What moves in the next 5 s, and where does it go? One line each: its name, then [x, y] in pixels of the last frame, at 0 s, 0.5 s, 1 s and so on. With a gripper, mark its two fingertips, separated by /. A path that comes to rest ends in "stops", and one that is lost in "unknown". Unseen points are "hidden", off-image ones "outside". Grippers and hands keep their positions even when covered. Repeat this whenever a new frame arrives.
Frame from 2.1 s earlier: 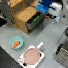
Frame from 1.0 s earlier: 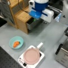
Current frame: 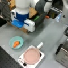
robot gripper: [19, 28]/[28, 33] [15, 31]/[24, 36] [12, 34]/[21, 39] [12, 37]/[20, 42] [12, 38]/[20, 44] [13, 39]/[20, 45] [13, 40]/[21, 46] [14, 41]/[21, 47] [15, 41]/[20, 45] [17, 42]/[20, 44] [17, 42]/[20, 44]

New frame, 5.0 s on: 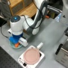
orange toy carrot: [18, 44] [16, 40] [18, 41] [21, 45] [25, 51] [28, 57] [28, 57] [29, 58] [30, 58] [31, 57] [33, 56]
robot gripper: [17, 42]/[20, 44] [15, 38]/[18, 40] [17, 39]/[20, 41] [20, 42]/[23, 44] [24, 48]/[27, 51] [27, 54]/[31, 56] [28, 54]/[31, 57] [28, 55]/[32, 58] [29, 55]/[32, 58] [28, 52]/[33, 56] [27, 49]/[34, 54]

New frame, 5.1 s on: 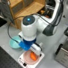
robot gripper: [26, 48]/[34, 54] [27, 40]/[34, 45] [28, 30]/[35, 36] [33, 20]/[41, 25] [35, 16]/[43, 20] [37, 13]/[45, 17] [38, 14]/[46, 17] [38, 16]/[46, 19] [38, 17]/[46, 21] [38, 18]/[46, 22] [38, 19]/[46, 23]

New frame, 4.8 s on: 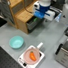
grey drawer: [36, 19] [37, 19] [38, 20] [39, 20] [39, 20] [40, 21] stops
green toy cucumber: [36, 19] [36, 19] [38, 20] [40, 21] [40, 22] [42, 23] [42, 23] [42, 23] [42, 23] [42, 23] hidden
robot gripper: [38, 19]/[46, 22] [39, 19]/[47, 23] [41, 21]/[49, 25] [42, 22]/[50, 26] [43, 22]/[51, 26] [45, 23]/[52, 27] [45, 23]/[52, 27] [42, 21]/[50, 25] [41, 19]/[50, 23] [39, 21]/[49, 25] [36, 28]/[47, 33]

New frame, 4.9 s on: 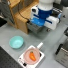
robot gripper: [37, 27]/[47, 31] [34, 35]/[45, 40] [32, 42]/[43, 48] [30, 48]/[41, 53] [28, 51]/[39, 57] [27, 54]/[37, 59] [25, 54]/[36, 58] [25, 54]/[36, 58] [26, 54]/[36, 59] stops

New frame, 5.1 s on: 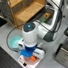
orange toy carrot: [32, 57] [31, 58] [32, 58] [32, 55] [32, 52] [34, 49] [35, 46] [35, 42] [36, 37] [35, 29] [37, 23]
robot gripper: [26, 55]/[36, 59] [29, 56]/[34, 58] [29, 56]/[34, 58] [30, 52]/[34, 54] [30, 50]/[35, 51] [31, 47]/[36, 49] [32, 43]/[37, 45] [32, 40]/[37, 40] [33, 36]/[37, 35] [32, 30]/[36, 27] [34, 24]/[37, 21]

